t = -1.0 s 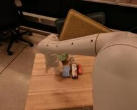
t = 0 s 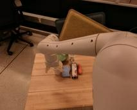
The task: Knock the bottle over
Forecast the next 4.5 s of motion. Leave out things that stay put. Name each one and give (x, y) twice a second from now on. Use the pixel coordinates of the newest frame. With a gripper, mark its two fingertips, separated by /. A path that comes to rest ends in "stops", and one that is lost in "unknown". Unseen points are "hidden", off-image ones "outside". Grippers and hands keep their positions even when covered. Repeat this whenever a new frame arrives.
small white-labeled bottle: (72, 56) (72, 56) (72, 56) (72, 56) (72, 56) (72, 56) (72, 56) (72, 56) (71, 54) (79, 56)
robot's right gripper: (48, 72)/(61, 71) (48, 72)/(61, 71) (48, 70)/(61, 69) (58, 63)/(71, 62) (60, 63)/(73, 63) (67, 62)/(79, 62) (70, 61)/(82, 61) (74, 61)/(85, 59) (73, 55)/(83, 53) (71, 54)/(81, 52)

